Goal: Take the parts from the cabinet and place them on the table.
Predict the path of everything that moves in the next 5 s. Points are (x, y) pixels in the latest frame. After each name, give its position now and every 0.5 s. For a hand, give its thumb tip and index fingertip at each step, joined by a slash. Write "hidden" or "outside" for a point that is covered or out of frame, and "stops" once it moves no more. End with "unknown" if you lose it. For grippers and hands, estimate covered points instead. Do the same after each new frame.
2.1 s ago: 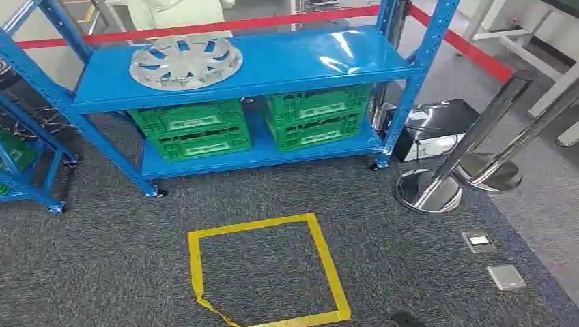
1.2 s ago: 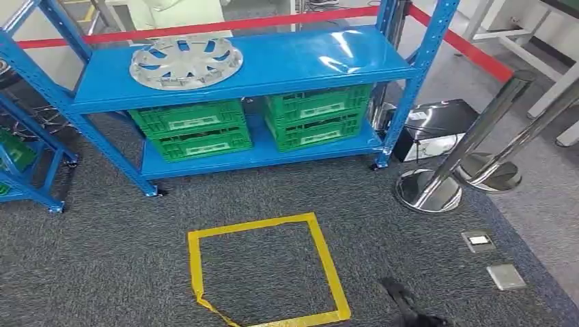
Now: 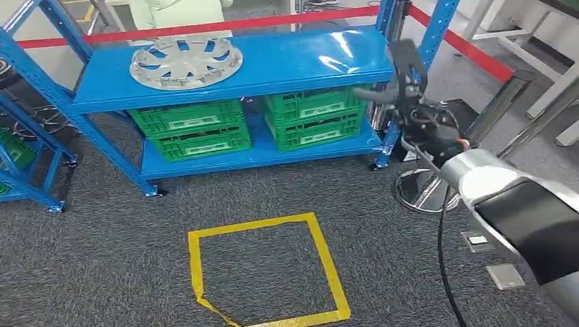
silver plastic hubcap: (186, 62) (186, 62) (186, 62) (186, 62) (186, 62) (186, 62) (186, 62) (178, 63) (154, 66) (154, 68) (162, 70)
right robot hand: (353, 91)/(396, 60) (308, 82)/(350, 47) (263, 72)/(303, 33) (247, 72)/(283, 30) (255, 71)/(289, 30) (258, 77)/(293, 35) (265, 80)/(300, 40) (272, 79)/(307, 44) (269, 69)/(300, 53) (284, 67)/(302, 59) (291, 66)/(301, 65)

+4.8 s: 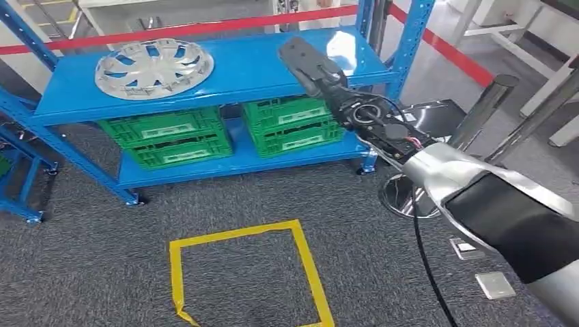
silver plastic hubcap: (155, 70) (174, 70) (168, 75) (196, 78) (235, 80) (256, 85) (276, 91) (306, 99) (301, 105) (322, 114) (318, 121)
right robot hand: (293, 65)/(303, 63) (288, 68)/(297, 67) (289, 66)/(298, 65) (285, 67)/(294, 66) (288, 68)/(297, 67) (291, 67)/(301, 66) (294, 67)/(304, 65) (316, 65)/(327, 63) (321, 66)/(332, 63) (294, 78)/(320, 65) (290, 98)/(311, 68)

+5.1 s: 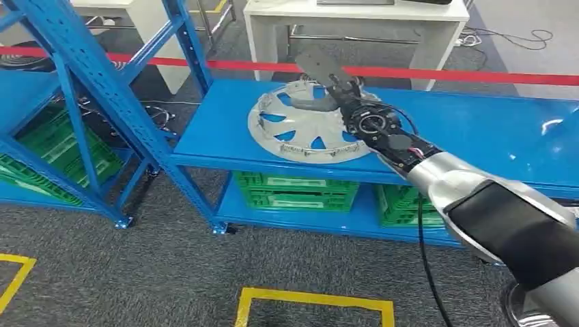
silver plastic hubcap: (316, 123) (330, 127) (332, 127) (332, 127) (332, 127) (332, 127) (333, 128) (335, 131) (339, 134) (347, 137) (349, 137)
right robot hand: (290, 102)/(309, 69) (293, 119)/(302, 86) (314, 147)/(302, 120) (332, 174)/(325, 143) (337, 180)/(332, 147) (333, 182)/(327, 149) (331, 181)/(326, 152) (329, 175)/(324, 155) stops

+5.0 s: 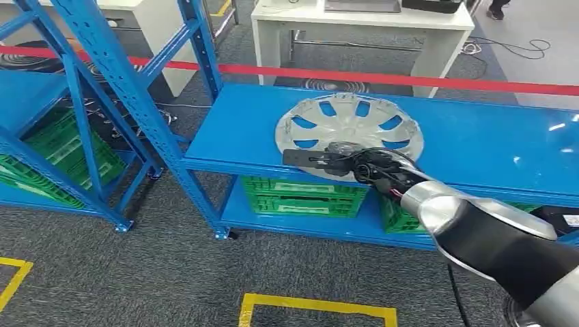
silver plastic hubcap: (349, 137) (319, 126) (263, 98) (245, 76) (219, 65) (163, 94) (123, 116) (112, 121) (105, 128) (99, 134) (101, 137)
right robot hand: (326, 172)/(323, 154) (297, 151)/(298, 137) (266, 119)/(274, 105) (257, 121)/(265, 105) (244, 132)/(251, 113) (209, 174)/(218, 153) (180, 202)/(189, 177) (176, 210)/(184, 184) (176, 216)/(184, 189) (177, 222)/(183, 195) (175, 224)/(181, 197)

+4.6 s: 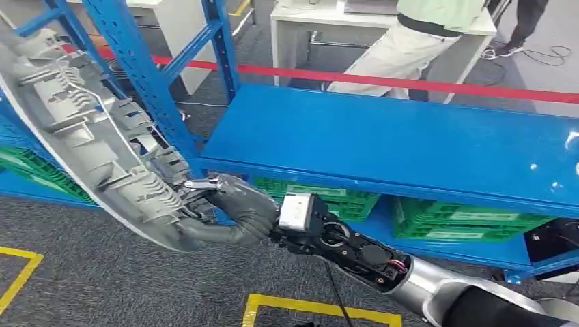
silver plastic hubcap: (98, 136) (102, 138) (106, 140) (110, 143) (116, 147) (118, 144) (123, 147) (115, 151) (113, 150) (116, 147) (110, 154)
right robot hand: (177, 223)/(183, 196) (174, 224)/(181, 198) (171, 226)/(179, 199) (168, 227)/(176, 201) (179, 229)/(186, 201) (171, 226)/(180, 199) (183, 228)/(190, 201) (179, 230)/(186, 202) (177, 230)/(185, 202) (181, 230)/(188, 203) (177, 235)/(184, 206)

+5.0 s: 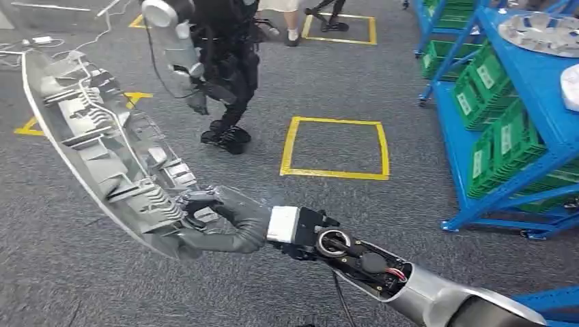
silver plastic hubcap: (110, 154) (108, 158) (106, 162) (103, 165) (100, 168) (99, 170) (99, 172) (95, 173) (94, 177) (100, 179) (94, 183)
right robot hand: (177, 235)/(184, 206) (177, 237)/(183, 208) (176, 240)/(181, 210) (174, 243)/(179, 213) (172, 245)/(176, 215) (171, 247)/(173, 216) (170, 247)/(173, 217) (169, 248)/(172, 218) (168, 251)/(171, 221) (174, 251)/(177, 220) (167, 254)/(169, 223)

